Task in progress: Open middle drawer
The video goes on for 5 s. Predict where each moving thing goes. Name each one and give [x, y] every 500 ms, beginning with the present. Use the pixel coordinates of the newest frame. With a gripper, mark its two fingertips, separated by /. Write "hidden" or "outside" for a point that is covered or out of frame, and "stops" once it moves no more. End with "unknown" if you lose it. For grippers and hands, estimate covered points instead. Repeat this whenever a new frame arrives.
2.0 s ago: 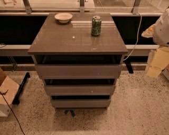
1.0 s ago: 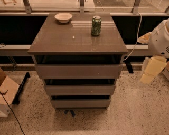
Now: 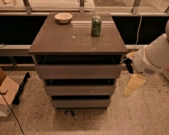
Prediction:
robot gripper: [126, 56]/[125, 96] [119, 60]/[116, 99] [113, 64]/[109, 101] [109, 68]/[106, 102] [106, 71]/[105, 103] [105, 73]/[105, 104] [103, 75]/[102, 104] [103, 77]/[102, 106] [104, 78]/[100, 105] [104, 80]/[99, 106] [103, 81]/[98, 105]

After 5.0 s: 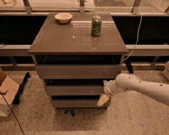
gray drawer: [80, 88] [80, 88] [80, 88] [80, 88] [80, 88] [80, 89] [79, 91] stops
robot gripper: [103, 81]/[98, 105] [102, 81]/[97, 104] [101, 81]/[96, 103] [100, 80]/[95, 101] [100, 80]/[94, 100] [99, 84]/[96, 97] [98, 90]/[98, 96] [98, 90]/[97, 100] [98, 90]/[96, 104] [101, 87]/[98, 107] [101, 90]/[99, 106]

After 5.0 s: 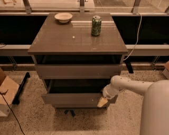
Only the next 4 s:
gray drawer: [79, 92] [79, 94] [79, 96] [79, 98] [79, 101] [79, 101] [79, 102] [79, 104] [79, 107]
robot gripper: [101, 90]/[99, 106] [101, 95]/[100, 104] [102, 99]/[101, 109] [103, 104]/[101, 117] [104, 108]/[101, 125] [103, 109]/[102, 128] [103, 109]/[104, 128] [104, 115]/[106, 129] [106, 118]/[108, 134]

